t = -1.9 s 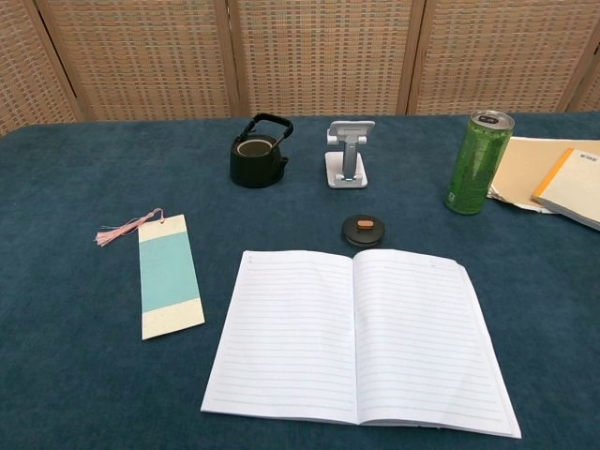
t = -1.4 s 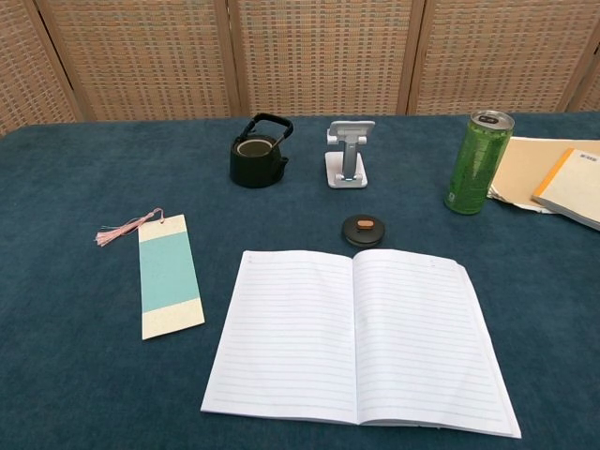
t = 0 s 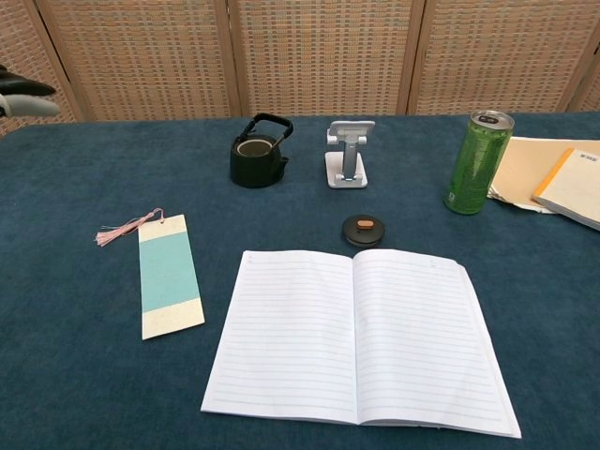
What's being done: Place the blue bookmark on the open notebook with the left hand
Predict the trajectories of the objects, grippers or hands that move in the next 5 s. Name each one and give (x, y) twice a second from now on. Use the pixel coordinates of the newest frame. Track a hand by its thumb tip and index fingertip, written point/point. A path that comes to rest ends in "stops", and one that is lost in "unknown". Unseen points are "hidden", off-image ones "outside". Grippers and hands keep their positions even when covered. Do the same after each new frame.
left robot hand: (0, 211)/(59, 110) (43, 256)/(119, 198) (93, 279)/(167, 235) (120, 294)/(186, 258) (139, 295)/(201, 262) (141, 296)/(200, 264) (142, 297)/(201, 268) (142, 299)/(202, 272) (141, 299)/(199, 274) (138, 298)/(195, 275) (137, 295)/(195, 271)

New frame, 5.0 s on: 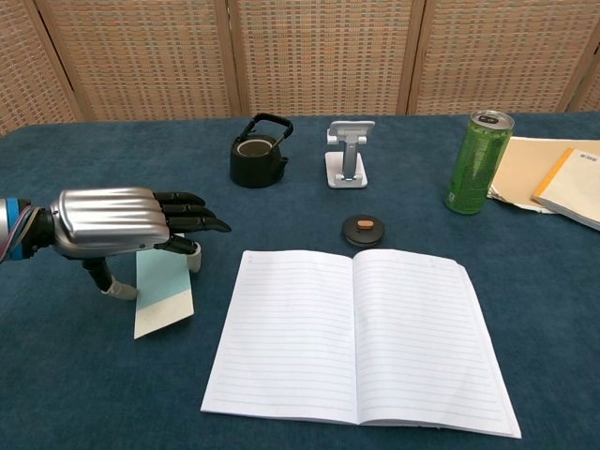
blue and cream bookmark with pink tassel: (162, 273) (184, 260) (260, 273) (290, 301) (297, 322) (308, 329) (322, 332) (324, 333) (326, 331) (327, 331) (326, 336)
left robot hand: (137, 295)/(195, 271) (157, 279)/(217, 257) (231, 290)/(294, 275) (260, 314)/(327, 306) (266, 333)/(336, 327) (275, 336)/(350, 332) (280, 328)/(367, 319) (266, 311)/(350, 306) (257, 295)/(318, 315) (261, 296)/(308, 321) (261, 298)/(307, 325)

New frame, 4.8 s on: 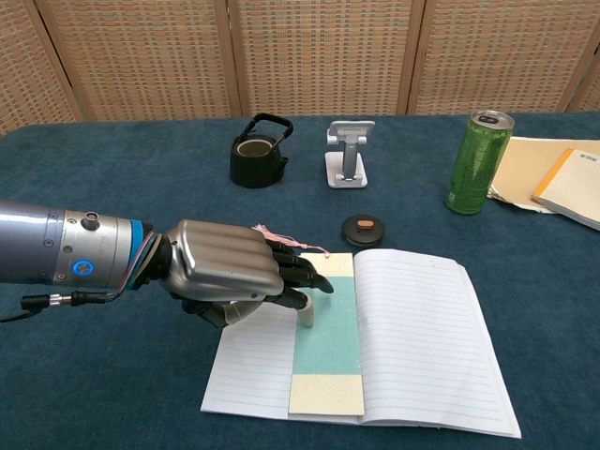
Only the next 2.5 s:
left robot hand: (262, 299)/(307, 325) (260, 297)/(305, 325) (257, 297)/(302, 324) (259, 247)/(315, 262) (186, 187)/(247, 136) (75, 198)/(121, 70)

